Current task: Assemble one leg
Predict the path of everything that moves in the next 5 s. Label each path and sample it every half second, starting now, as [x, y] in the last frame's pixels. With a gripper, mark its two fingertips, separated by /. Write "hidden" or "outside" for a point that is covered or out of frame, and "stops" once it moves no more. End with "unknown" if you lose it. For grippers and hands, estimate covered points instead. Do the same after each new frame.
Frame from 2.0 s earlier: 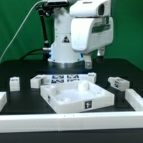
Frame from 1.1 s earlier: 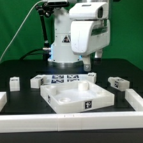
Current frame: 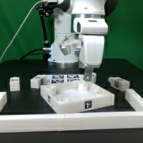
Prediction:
white square tabletop: [76, 96] [76, 96] [76, 96] [76, 96] [76, 96] [76, 97] [76, 97] [85, 100] [98, 103] [103, 103] [106, 104]
gripper: [86, 81]/[79, 76] [82, 83]/[73, 78] [76, 84]/[68, 77] [66, 89]/[58, 81] [64, 91]/[59, 85] [62, 88]/[61, 87] [62, 88]/[61, 87] [73, 89]/[73, 88] [86, 92]/[86, 91] [94, 93]/[93, 92] [95, 96]/[92, 90]

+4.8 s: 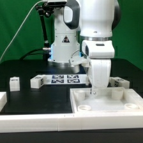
gripper: [94, 94]/[92, 91] [95, 97]/[91, 89] [96, 92]/[93, 84] [102, 78]/[100, 73] [102, 78]/[109, 73] [116, 78]/[130, 74] [118, 75]/[133, 72] [118, 77]/[132, 74] [115, 80]/[129, 78] [115, 86]/[130, 83] [115, 88]/[130, 85]

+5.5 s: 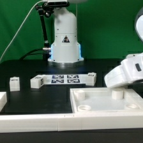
white table leg: [118, 84] [116, 76] [111, 60] [113, 60] [116, 63] [120, 65] [122, 69] [127, 74] [131, 78] [133, 83] [133, 88]
gripper: [119, 87]/[126, 86] [119, 85]/[126, 84] [110, 59]/[118, 57] [113, 61]/[121, 60] [117, 58]/[125, 57] [118, 58]/[127, 58] [119, 60]/[128, 60] [128, 66]/[138, 65] [127, 67]/[137, 66] [130, 73]/[140, 71] [132, 79]/[142, 77]

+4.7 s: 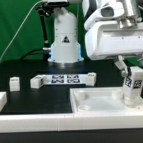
white table leg: [133, 85] [134, 89] [131, 91] [131, 91] stops
gripper: [130, 76]/[141, 75] [131, 80]/[141, 78] [127, 82]/[137, 81] [122, 83]/[142, 81] [121, 80]/outside [119, 82]/[141, 79] [124, 83]/outside [119, 84]/[142, 78] [123, 84]/[138, 80] [127, 83]/[137, 81] [126, 82]/[140, 82]

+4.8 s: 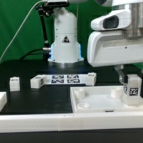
gripper: [127, 82]/[140, 81] [125, 82]/[138, 83] [128, 81]/[138, 83] [126, 80]/outside [121, 81]/outside [120, 85]/outside [124, 85]/[141, 83] [127, 84]/[138, 83] [126, 84]/[139, 84] [130, 83]/[140, 85] [130, 83]/[141, 86]

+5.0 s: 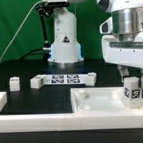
gripper: [130, 83]/[141, 86] [121, 83]/outside [122, 85]/outside [129, 86]/[142, 84] [127, 85]/[140, 84] [126, 84]/[137, 85] [126, 84]/[134, 85] [122, 83]/[138, 85] [123, 84]/outside [123, 85]/outside [129, 85]/outside

